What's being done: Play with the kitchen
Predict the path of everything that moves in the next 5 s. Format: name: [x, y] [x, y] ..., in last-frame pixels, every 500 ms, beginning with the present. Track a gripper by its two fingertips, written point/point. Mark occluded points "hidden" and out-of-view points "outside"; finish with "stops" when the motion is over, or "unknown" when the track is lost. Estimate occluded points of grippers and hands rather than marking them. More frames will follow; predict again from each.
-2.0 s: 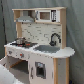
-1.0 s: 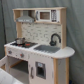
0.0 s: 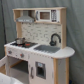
gripper: outside outside outside outside outside outside outside/[0, 53] [0, 51]/[5, 54] [5, 52]/[9, 55] [8, 52]/[13, 55] [11, 52]/[16, 55]

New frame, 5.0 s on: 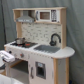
gripper: [11, 52]/[16, 55] [13, 53]/[18, 55] [15, 55]/[20, 57] [17, 55]/[22, 57] [18, 55]/[23, 56] [20, 54]/[25, 55] [20, 55]/[25, 56] [19, 55]/[25, 56] [19, 54]/[25, 55] [21, 55]/[23, 55] [23, 56]/[23, 56]

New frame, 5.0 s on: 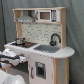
gripper: [23, 56]/[23, 56] [20, 54]/[23, 55] [19, 54]/[24, 55] [20, 54]/[23, 55] [23, 55]/[23, 55] stops

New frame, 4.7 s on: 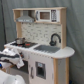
gripper: [23, 55]/[23, 55] [23, 55]/[23, 55] [21, 51]/[24, 59] [21, 51]/[23, 59] [20, 52]/[23, 59] [18, 50]/[21, 57] [15, 48]/[19, 55] [13, 46]/[17, 53] [11, 45]/[15, 51] [8, 41]/[13, 47] [6, 37]/[10, 43]

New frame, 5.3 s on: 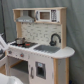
gripper: [4, 35]/[9, 41] [3, 33]/[8, 40] [3, 30]/[7, 37] [4, 28]/[7, 35] [5, 25]/[8, 33] [8, 22]/[11, 30] [12, 22]/[15, 30] [15, 22]/[17, 29] [18, 20]/[20, 26] [19, 18]/[22, 23] [20, 16]/[23, 21]

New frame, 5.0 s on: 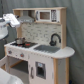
gripper: [20, 16]/[23, 21] [20, 15]/[24, 19] [21, 15]/[26, 18] [23, 16]/[28, 17] [25, 17]/[31, 19] [27, 19]/[33, 20] [30, 19]/[36, 20] [30, 20]/[36, 21] [30, 19]/[36, 20] [33, 19]/[39, 19] [35, 18]/[41, 19]

